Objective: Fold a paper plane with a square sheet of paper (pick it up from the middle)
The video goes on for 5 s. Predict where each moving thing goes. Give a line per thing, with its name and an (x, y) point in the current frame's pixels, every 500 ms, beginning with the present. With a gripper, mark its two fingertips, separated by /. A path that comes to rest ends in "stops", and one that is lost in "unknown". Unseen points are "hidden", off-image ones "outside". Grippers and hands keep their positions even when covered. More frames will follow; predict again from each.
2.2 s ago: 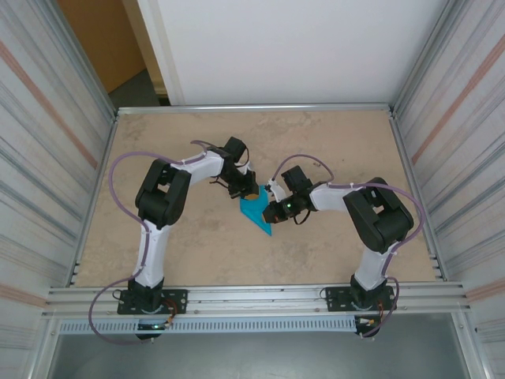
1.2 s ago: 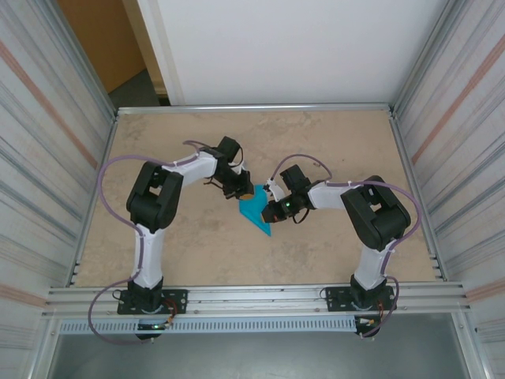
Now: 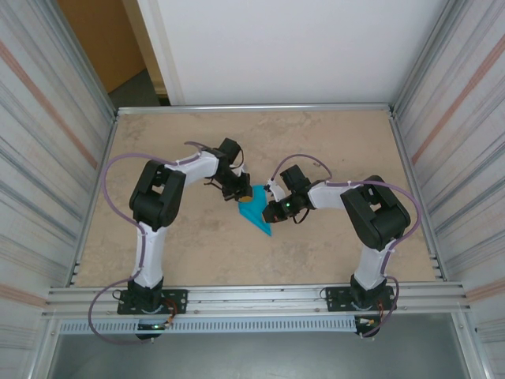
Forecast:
robot's left gripper: (251, 200)/(252, 200) (252, 197)/(256, 195) (255, 212)/(256, 212) (254, 213)/(255, 213) (253, 216)/(254, 215) stops
robot's right gripper: (263, 219)/(263, 219) (263, 219)/(263, 219) (262, 218)/(262, 218) (262, 219)/(262, 219) (262, 218)/(262, 218) (262, 218)/(262, 218) (261, 215)/(267, 215) (266, 208)/(271, 208) (260, 221)/(261, 221) stops

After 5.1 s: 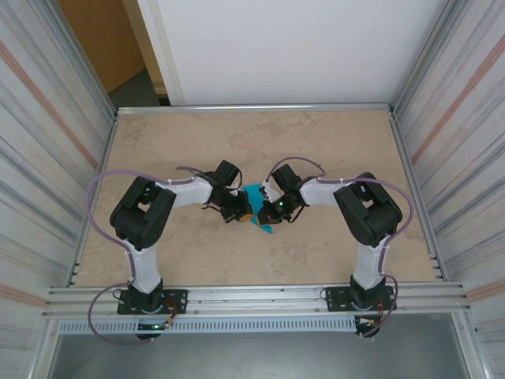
robot's left gripper: (251, 218)/(251, 218) (251, 218)/(251, 218) (252, 218)/(252, 218) (253, 215)/(253, 215) (260, 222)/(260, 222) (258, 219)/(258, 219) (240, 207)/(240, 207) (232, 197)/(235, 194) (240, 211)/(245, 207) stops
robot's right gripper: (258, 223)/(258, 223) (271, 233)/(271, 233) (270, 223)/(270, 223) (267, 225)/(267, 225) (267, 225)/(267, 225) (267, 226)/(267, 226) (267, 225)/(267, 225) (263, 213)/(266, 213) stops

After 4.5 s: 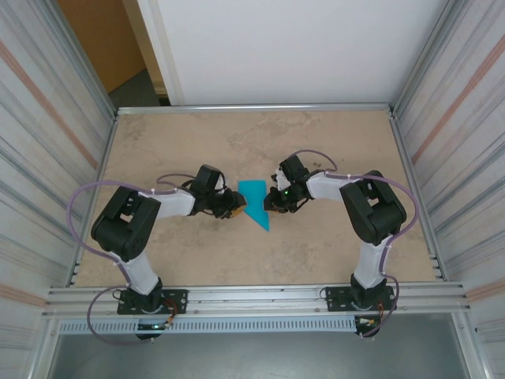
robot's left gripper: (243, 210)/(247, 206) (243, 210)/(246, 207) (245, 204)/(249, 201) (248, 201)/(251, 197) (249, 204)/(251, 202) (247, 199)/(247, 199) (247, 200)/(247, 200) (248, 198)/(248, 198) (248, 199)/(248, 199) (244, 200)/(247, 197) (228, 189)/(233, 183)
robot's right gripper: (264, 209)/(267, 209) (264, 209)/(267, 209) (265, 209)/(267, 209) (265, 209)/(267, 209) (264, 209)/(267, 209) (265, 196)/(275, 196) (252, 209)/(261, 203) (254, 212)/(261, 206) (255, 210)/(261, 205) stops

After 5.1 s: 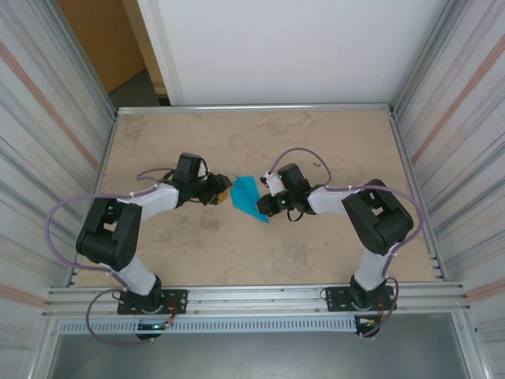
robot's left gripper: (229, 194)/(233, 187) (241, 203)/(248, 196) (246, 200)/(254, 193) (245, 203)/(256, 195) (244, 203)/(257, 195) (243, 204)/(256, 197) (243, 205)/(257, 197) (244, 204)/(258, 196) (247, 196)/(261, 189) (259, 185)/(262, 183) (261, 190)/(263, 189)

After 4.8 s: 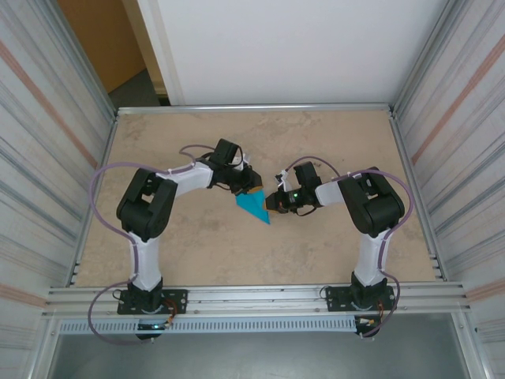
robot's right gripper: (263, 207)/(263, 207) (261, 206)/(263, 207) (269, 201)/(274, 203) (264, 206)/(270, 207) (265, 209)/(269, 210) (266, 210)/(270, 211) (266, 210)/(269, 211) (267, 210)/(269, 211) (266, 202)/(270, 203) (261, 210)/(262, 211) (261, 213)/(263, 214)

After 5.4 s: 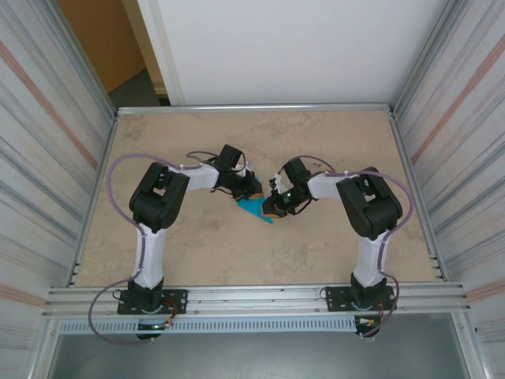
robot's left gripper: (262, 195)/(263, 195) (262, 196)/(263, 195) (262, 196)/(263, 195) (262, 196)/(263, 195) (261, 194)/(262, 193) (262, 202)/(263, 202) (257, 199)/(258, 199) (247, 190)/(247, 190) (231, 177)/(231, 176) (220, 167)/(226, 162) (213, 193)/(224, 183)
robot's right gripper: (261, 214)/(263, 215) (269, 225)/(272, 226) (266, 206)/(268, 206) (265, 211)/(266, 211) (266, 213)/(266, 213) (266, 213)/(267, 213) (267, 214)/(267, 214) (267, 214)/(267, 214) (267, 214)/(267, 214) (262, 198)/(271, 200) (262, 186)/(270, 186)

